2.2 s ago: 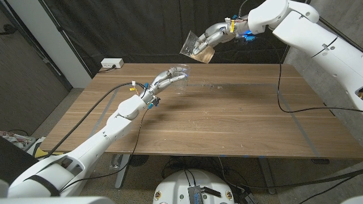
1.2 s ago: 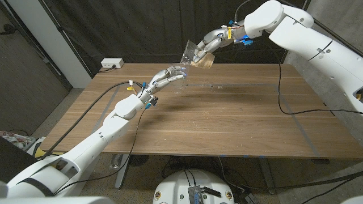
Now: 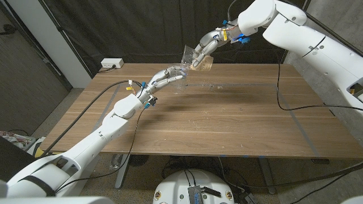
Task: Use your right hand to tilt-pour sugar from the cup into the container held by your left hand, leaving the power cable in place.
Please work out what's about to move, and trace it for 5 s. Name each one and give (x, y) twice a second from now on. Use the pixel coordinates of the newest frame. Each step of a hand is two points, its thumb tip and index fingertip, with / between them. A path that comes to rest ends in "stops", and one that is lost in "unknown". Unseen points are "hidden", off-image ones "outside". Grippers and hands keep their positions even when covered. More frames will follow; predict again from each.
clear plastic cup: (197, 60) (197, 60) (196, 60) (196, 60) (197, 59) (199, 60) (200, 61) (201, 61) (202, 63) stops
clear plastic cup: (179, 77) (179, 78) (179, 78) (180, 78) (181, 77) (181, 79) (183, 80) (184, 81) (184, 81) stops
light brown sugar: (203, 65) (203, 65) (202, 65) (202, 64) (202, 63) (204, 63) (206, 63) (205, 64) (202, 66) (197, 73) (190, 84)
left robot hand: (183, 76)/(185, 69) (183, 78)/(185, 69) (183, 79)/(186, 70) (184, 79)/(187, 70) (185, 78)/(188, 69) (185, 79)/(189, 70) (187, 81)/(190, 71) (188, 82)/(191, 72) (189, 82)/(191, 72) (190, 83)/(191, 73) (191, 84)/(192, 74)
right robot hand: (193, 66)/(193, 58) (193, 66)/(193, 58) (193, 66)/(193, 58) (194, 66)/(193, 58) (195, 66)/(193, 58) (197, 67)/(195, 60) (199, 67)/(197, 60) (201, 68)/(198, 60) (202, 68)/(199, 61) (203, 70)/(200, 62) (205, 71)/(201, 63)

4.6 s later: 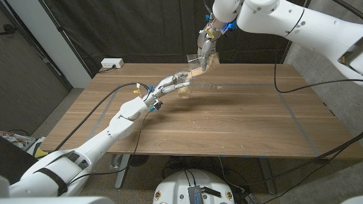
clear plastic cup: (203, 64) (204, 65) (204, 66) (205, 66) (206, 66) (207, 62) (208, 58) (210, 51) (214, 44) (218, 39) (222, 36)
clear plastic cup: (185, 83) (185, 84) (185, 85) (185, 86) (186, 86) (186, 85) (186, 85) (184, 82) (183, 79) (181, 75) (179, 72)
light brown sugar: (196, 74) (188, 86) (184, 92) (183, 93) (184, 93) (183, 93) (183, 92) (182, 90) (181, 86) (180, 83) (179, 79)
left robot hand: (190, 83)/(191, 73) (191, 84)/(192, 74) (191, 86)/(192, 76) (192, 86)/(192, 76) (192, 86)/(192, 76) (192, 86)/(192, 76) (191, 86)/(191, 76) (190, 83)/(190, 73) (188, 79)/(189, 70) (186, 76)/(187, 66) (184, 72)/(184, 62)
right robot hand: (204, 70)/(200, 62) (205, 71)/(201, 63) (206, 73)/(201, 65) (207, 73)/(202, 65) (209, 73)/(203, 65) (209, 69)/(204, 61) (210, 65)/(205, 57) (210, 59)/(208, 51) (211, 52)/(212, 44) (213, 46)/(216, 39) (217, 42)/(220, 34)

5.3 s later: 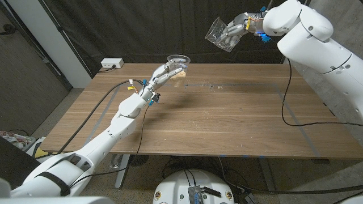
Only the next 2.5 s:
clear plastic cup: (224, 35) (232, 33) (240, 32) (249, 33) (255, 35) (260, 37)
clear plastic cup: (178, 70) (176, 68) (173, 66) (170, 62) (169, 60) (168, 58)
light brown sugar: (178, 77) (176, 76) (174, 73) (171, 70) (170, 68) (169, 66)
left robot hand: (183, 69)/(182, 60) (181, 67)/(179, 59) (179, 65)/(176, 56) (176, 60)/(173, 52) (174, 58)/(171, 50) (173, 56)/(169, 49)
right robot hand: (219, 40)/(223, 32) (228, 36)/(230, 29) (238, 35)/(240, 29) (244, 35)/(246, 30) (248, 37)/(251, 32) (252, 38)/(255, 34)

